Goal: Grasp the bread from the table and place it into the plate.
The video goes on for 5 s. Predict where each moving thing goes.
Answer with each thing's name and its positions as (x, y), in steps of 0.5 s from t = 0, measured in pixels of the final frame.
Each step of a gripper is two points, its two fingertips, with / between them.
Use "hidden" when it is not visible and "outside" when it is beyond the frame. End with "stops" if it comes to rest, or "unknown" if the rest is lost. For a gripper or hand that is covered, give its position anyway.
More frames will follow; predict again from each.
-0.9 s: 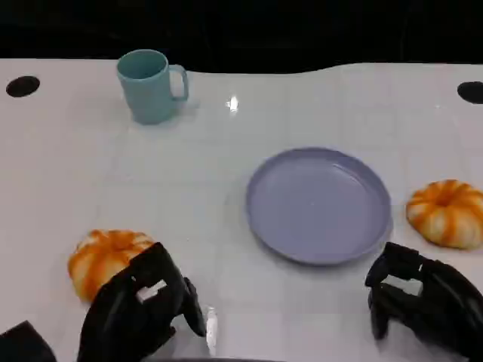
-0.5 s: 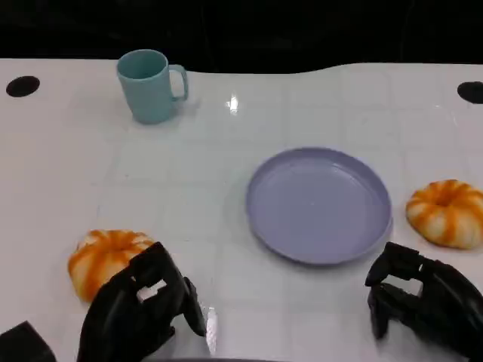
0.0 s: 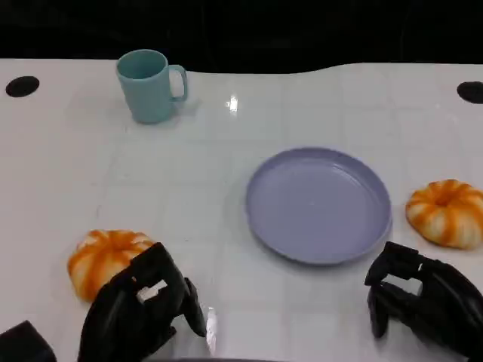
orange striped bread: (113, 266) (113, 266) (113, 266) (113, 266) (113, 266) (117, 264) (127, 258) (152, 231) (203, 194) (285, 183) (330, 188)
left gripper: (186, 281)/(203, 335) (174, 286)/(184, 321) (145, 296)/(166, 265) (125, 302)/(153, 234) (119, 303)/(145, 239) (117, 299)/(143, 242) (120, 287)/(148, 242) (142, 257)/(168, 216) (190, 221)/(214, 178) (267, 210)/(294, 168) (309, 213)/(340, 175)
right gripper: (373, 290)/(378, 336) (371, 290)/(377, 337) (366, 290)/(370, 335) (362, 290)/(367, 334) (361, 290)/(366, 334) (361, 290)/(366, 334) (361, 290)/(367, 335) (363, 289)/(369, 334) (365, 288)/(371, 334) stops

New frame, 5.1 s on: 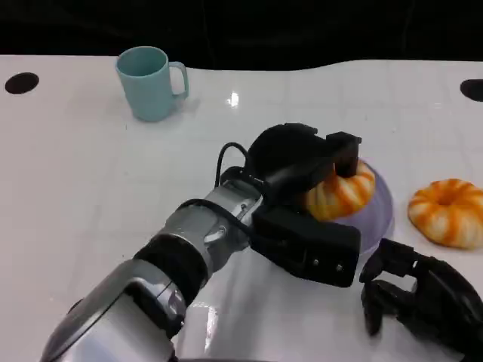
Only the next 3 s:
orange striped bread: (337, 188) (321, 198) (326, 201) (326, 201) (331, 201) (324, 201) (326, 201)
left gripper: (315, 213)/(346, 175) (309, 222)/(333, 155) (309, 219)/(343, 136) (291, 221)/(317, 142) (239, 271)/(257, 192) (199, 268)/(227, 244) (184, 274)/(202, 328)

